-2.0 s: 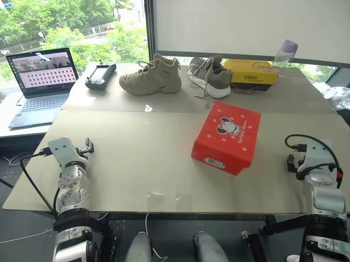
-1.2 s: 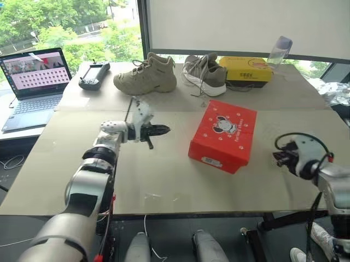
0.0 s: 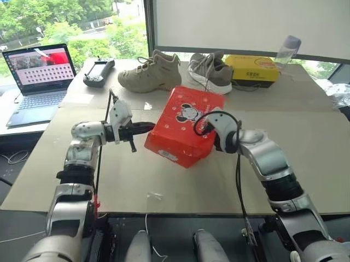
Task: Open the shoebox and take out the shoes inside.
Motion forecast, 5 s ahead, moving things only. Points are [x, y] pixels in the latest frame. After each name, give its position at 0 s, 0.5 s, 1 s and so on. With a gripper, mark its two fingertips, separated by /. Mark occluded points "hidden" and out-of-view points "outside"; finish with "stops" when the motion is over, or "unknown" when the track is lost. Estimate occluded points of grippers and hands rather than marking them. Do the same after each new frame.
red shoebox: [186, 126] [189, 130] [197, 130] [204, 133] [200, 140] [195, 140] [184, 139] [181, 141] [180, 141] [179, 141] [180, 136]
left gripper: [154, 124]/[155, 126] [161, 145]/[161, 148] [166, 145]/[167, 147] [172, 141]/[173, 143] [162, 138]/[163, 139] [165, 144]/[165, 146] [151, 141]/[153, 143] [130, 144]/[131, 146] [113, 164]/[114, 166] [113, 177]/[115, 179] [117, 177]/[118, 179]
right gripper: [202, 130]/[205, 128] [200, 121]/[201, 119] [212, 117]/[214, 115] [230, 125]/[231, 123] [237, 133]/[238, 132] [219, 143]/[220, 140] [211, 142]/[212, 140] [215, 145]/[216, 143] [209, 154]/[210, 152] [204, 147]/[204, 146] [200, 127]/[200, 126]

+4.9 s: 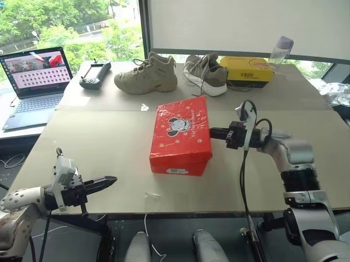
red shoebox: [181, 138] [174, 130] [160, 140] [160, 140] [160, 140] [160, 140] [160, 140] [160, 140] [159, 141] [159, 146] [158, 148]
small white sneaker: hidden [186, 142] [186, 142] [186, 142] [186, 142] [186, 142] [186, 142] [185, 142] [184, 144] [184, 141] [183, 134]
small white sneaker: hidden [167, 140] [167, 140] [167, 140] [167, 140] [167, 140] [167, 140] [166, 140] [164, 142] [162, 146] [162, 147]
left gripper: [116, 177]/[117, 179] [121, 177]/[122, 180] [120, 183]/[121, 186] [111, 144]/[112, 146] [127, 137]/[127, 139] [129, 132]/[130, 134] [131, 126]/[132, 128] [137, 130]/[138, 132] [142, 130]/[143, 132] [146, 130]/[147, 132] [147, 130]/[148, 132]
right gripper: [205, 133]/[205, 131] [184, 107]/[184, 105] [148, 83]/[148, 81] [172, 108]/[173, 106] [184, 129]/[186, 127] [178, 137]/[179, 135] [177, 139]/[178, 136] [172, 142]/[174, 138] [171, 144]/[172, 141] [174, 139]/[175, 136] [176, 129]/[177, 127]

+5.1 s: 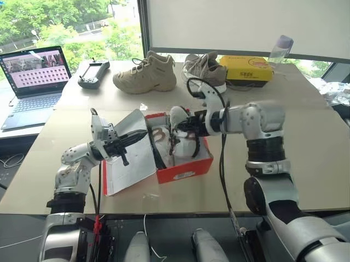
red shoebox: [158, 149] [158, 149] [158, 149] [158, 149] [158, 149] [158, 149] [158, 149] [158, 148] [157, 148] [161, 143] [163, 140]
small white sneaker: [183, 133] [215, 107] [231, 120] [240, 130] [247, 131] [247, 129] stops
small white sneaker: [162, 147] [162, 147] [162, 147] [162, 147] [162, 147] [162, 147] [162, 147] [163, 146] [163, 145] [176, 134] [188, 107]
left gripper: [147, 130]/[148, 132] [148, 130]/[149, 132] [147, 129]/[148, 131] [145, 129]/[146, 131] [142, 130]/[143, 132] [137, 130]/[138, 132] [137, 130]/[138, 133] [138, 130]/[139, 132] [139, 130]/[140, 132] stops
right gripper: [176, 127]/[177, 125] [208, 102]/[209, 99] [225, 116]/[226, 114] [238, 123]/[240, 120] [244, 113]/[246, 110] [199, 94]/[201, 92] [163, 133]/[165, 130] [159, 137]/[161, 134] [155, 140]/[156, 138] [166, 131]/[167, 129] [179, 101]/[180, 98]

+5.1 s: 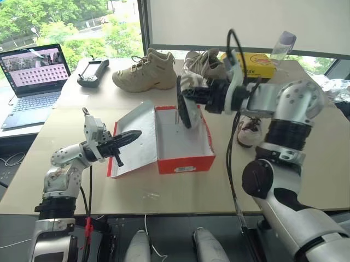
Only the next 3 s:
small white sneaker: [190, 101] [276, 82] [281, 122] [275, 132] stops
left gripper: [141, 130]/[142, 133] [143, 131]/[144, 133] [144, 130]/[145, 132] [144, 130]/[145, 132] [139, 127]/[140, 129] [109, 118]/[111, 120] [59, 135]/[61, 135]
right gripper: [181, 94]/[182, 92] [265, 76]/[267, 74] [270, 117]/[271, 115] [268, 122]/[271, 119] [268, 111]/[271, 107] [254, 107]/[258, 104] [242, 130]/[248, 125]

